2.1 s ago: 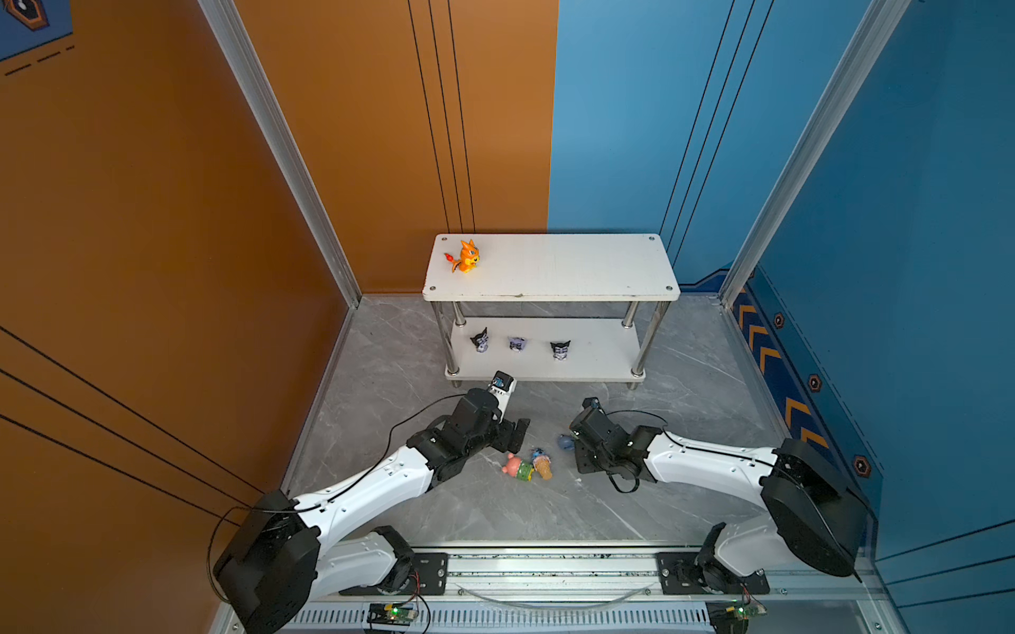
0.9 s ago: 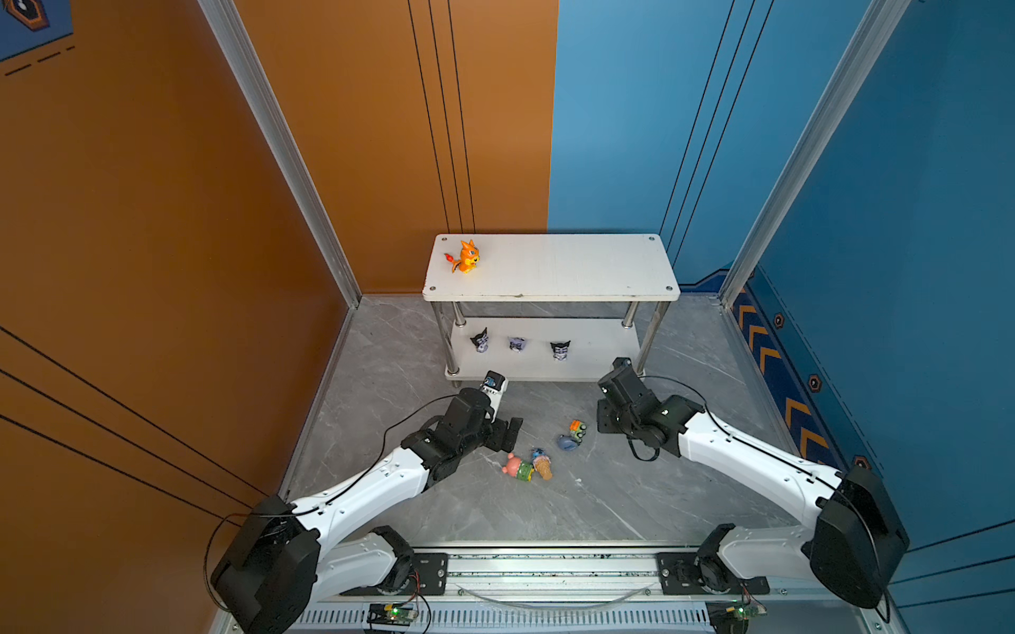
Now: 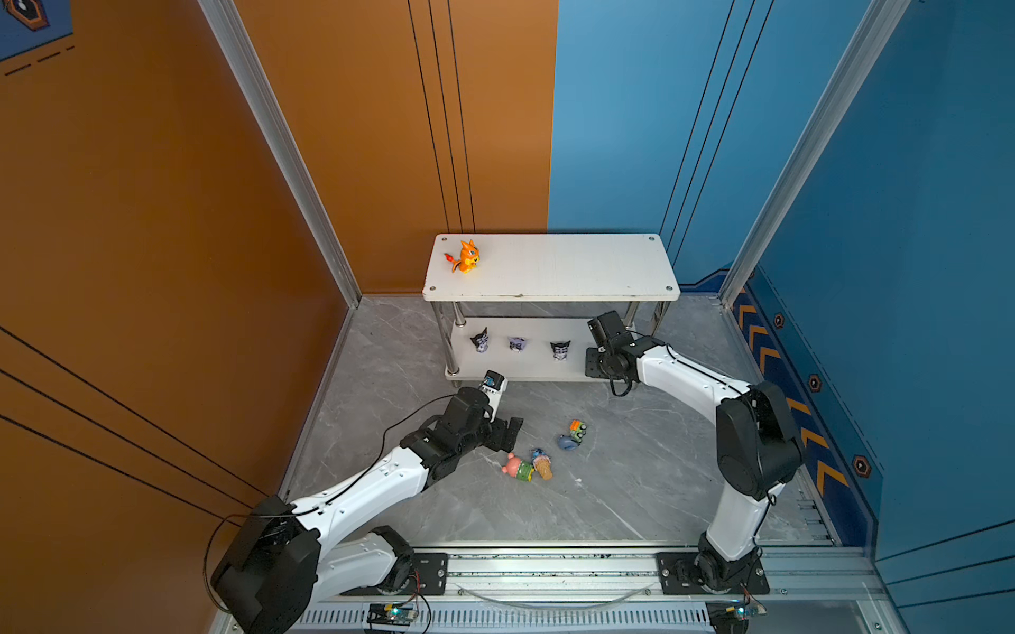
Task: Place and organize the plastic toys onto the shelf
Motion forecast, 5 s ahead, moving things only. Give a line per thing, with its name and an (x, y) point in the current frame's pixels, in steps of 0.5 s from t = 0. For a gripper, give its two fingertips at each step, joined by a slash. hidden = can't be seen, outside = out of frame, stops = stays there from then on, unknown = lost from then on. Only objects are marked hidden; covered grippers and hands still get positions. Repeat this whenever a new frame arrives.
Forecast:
orange and green toy car: (577, 430) (577, 430) (577, 430) (577, 430) (577, 430) (577, 430) (577, 430) (577, 427) (587, 426) (596, 426) (598, 426)
robot's right gripper: (594, 365)/(604, 366) (590, 354)/(600, 355) (590, 349)/(600, 350) (589, 350)/(604, 352) (586, 363)/(607, 364) (591, 426)/(613, 425) (583, 434)/(604, 433) (578, 429)/(599, 429) (588, 429)/(607, 429) (603, 431)/(623, 433) (604, 427)/(622, 430)

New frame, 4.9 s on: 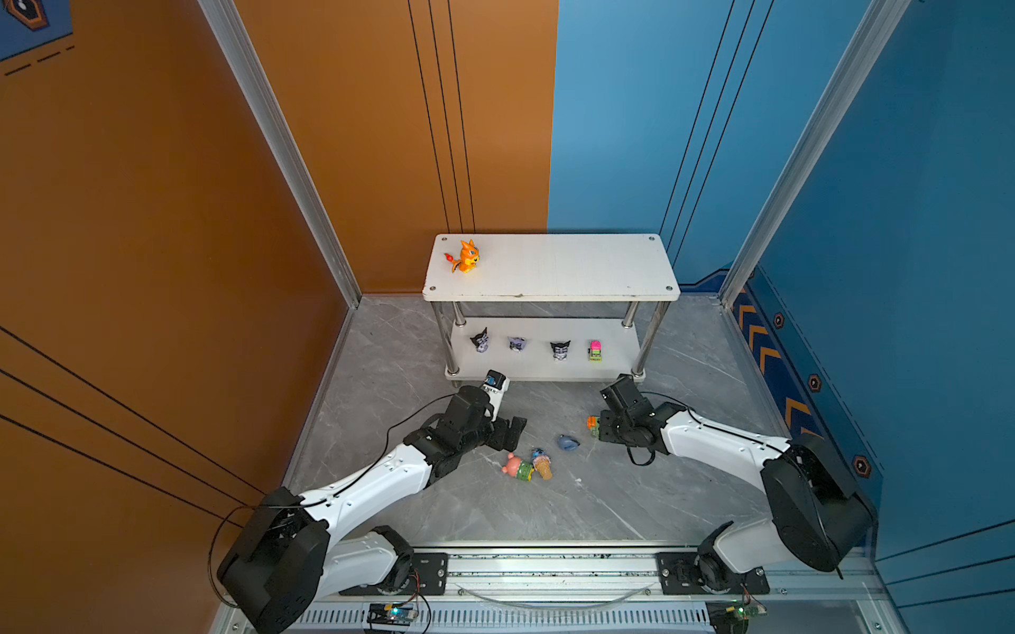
orange and green toy car: (596, 425) (606, 432) (619, 437) hidden hidden hidden (586, 441) (589, 432) (583, 433) (578, 429) (577, 427)
robot's left gripper: (492, 408)/(526, 423) (493, 407)/(526, 422) (495, 408)/(528, 423) (494, 406)/(528, 421) (493, 405)/(526, 419) (494, 407)/(527, 422) (522, 409)/(550, 423) (554, 415)/(575, 421) (569, 424)/(587, 428) (573, 426)/(586, 428) (577, 424)/(586, 426)
robot's right gripper: (603, 428)/(621, 430) (622, 434)/(639, 438) (628, 442)/(649, 443) (613, 450)/(637, 445) (613, 445)/(630, 442) (601, 438)/(611, 438) (583, 451)/(590, 451) (585, 441)/(593, 437) (579, 439)/(587, 435) stops

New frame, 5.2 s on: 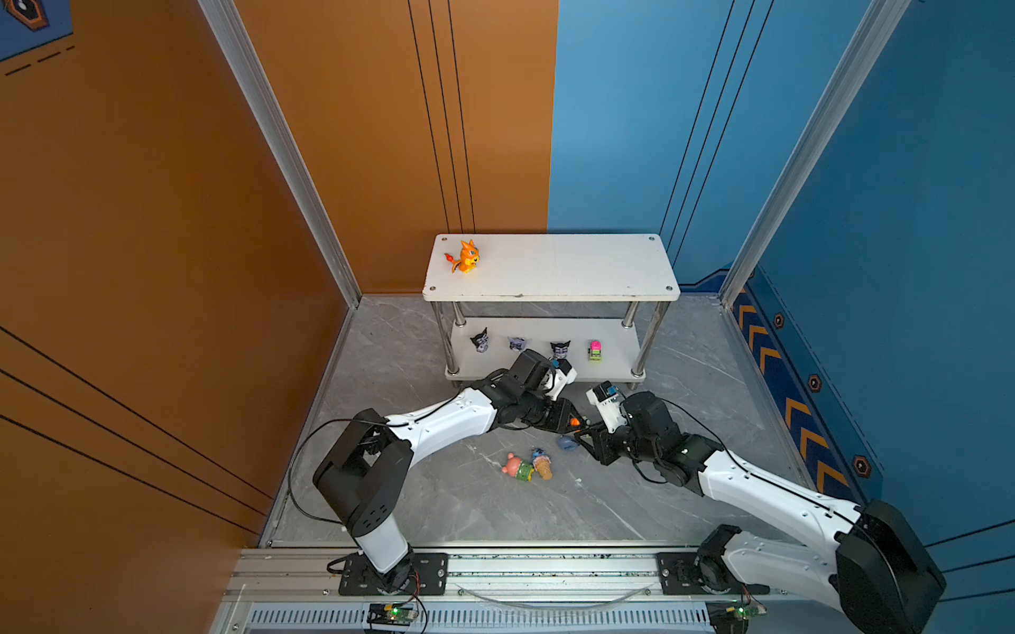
orange and green toy car: (577, 426) (574, 434) (604, 450) (601, 463) (598, 466) (599, 466) (599, 466) hidden hidden hidden hidden
robot's left gripper: (576, 424)/(585, 426) (572, 429)/(581, 432) (603, 443)/(612, 449) (601, 454)/(609, 462) (598, 458)/(610, 467) (592, 443)/(621, 469) (541, 398)/(575, 420) (499, 408)/(535, 422) stops
robot's right gripper: (575, 437)/(585, 431) (610, 427)/(633, 421) (655, 436)/(680, 440) (658, 437)/(683, 441) (659, 438)/(683, 443) (658, 437)/(681, 443) (623, 456)/(646, 462) (594, 456)/(616, 465) (591, 460)/(609, 469) (591, 468)/(603, 473) (589, 430)/(599, 434)

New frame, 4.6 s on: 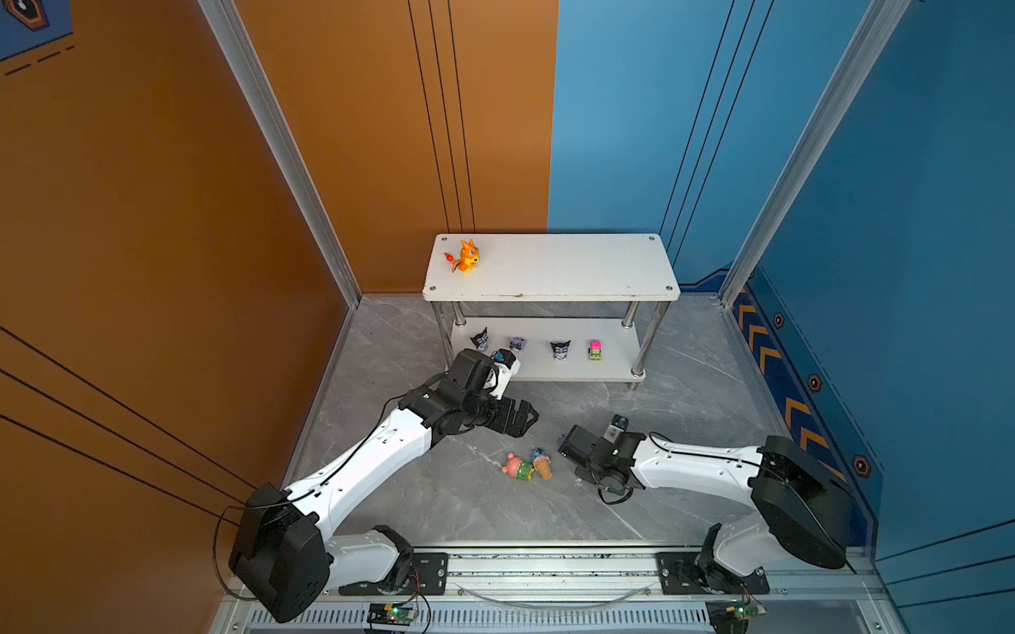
robot's right gripper: (591, 468)/(602, 473) (590, 409)/(600, 414) (604, 368)/(615, 372) (610, 360)/(620, 363) (612, 360)/(622, 363) (614, 357)/(623, 360) (610, 353)/(624, 358) (606, 352)/(627, 359) (597, 381)/(621, 385) (579, 441)/(604, 436) (561, 446)/(584, 434)

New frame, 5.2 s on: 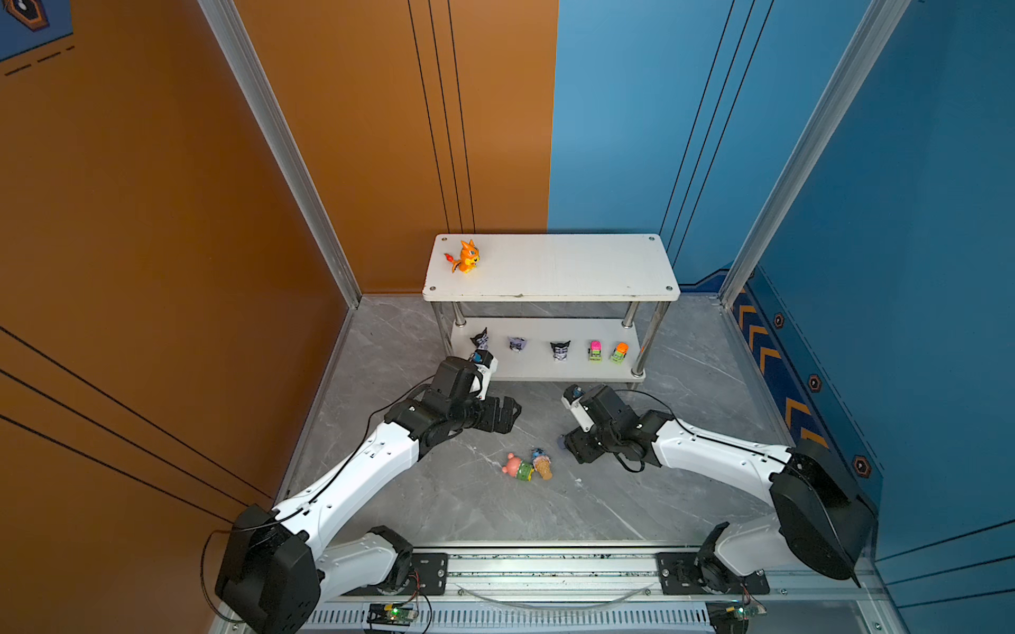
robot's right gripper: (566, 445)/(587, 431) (565, 449)/(581, 436) (566, 447)/(575, 440) (573, 446)/(582, 439) (589, 453)/(599, 448) (598, 465)/(608, 459) (595, 470)/(608, 464) (583, 468)/(605, 457) stops

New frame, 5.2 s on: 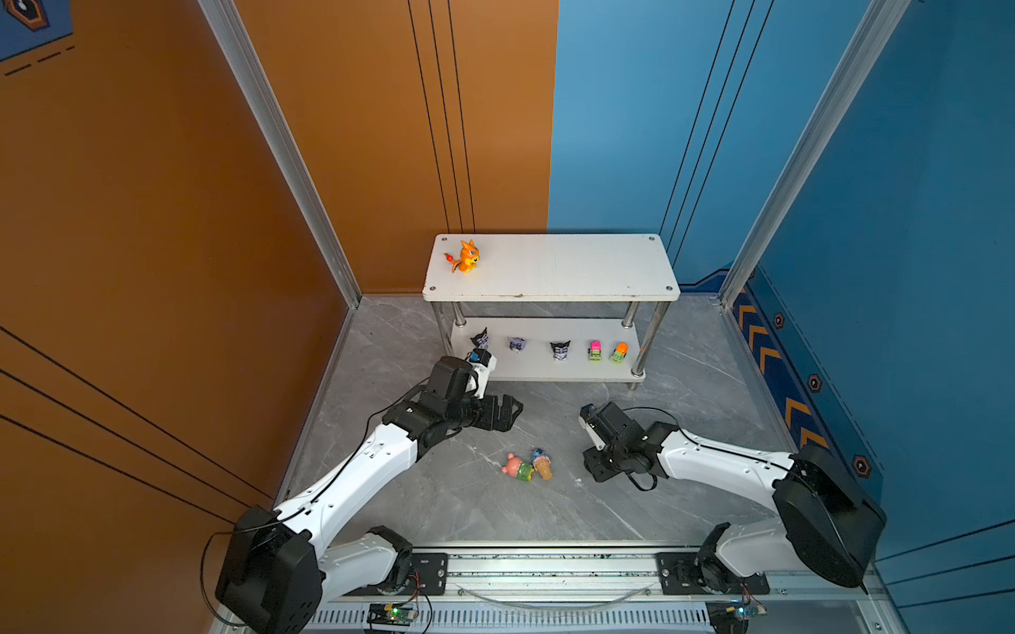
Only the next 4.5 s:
robot's right gripper: (586, 466)/(602, 458) (588, 467)/(599, 461) (579, 416)/(591, 411) (583, 455)/(594, 452) (576, 460)/(587, 458) (574, 461)/(591, 458) (565, 464)/(588, 454) (571, 460)/(595, 449) stops

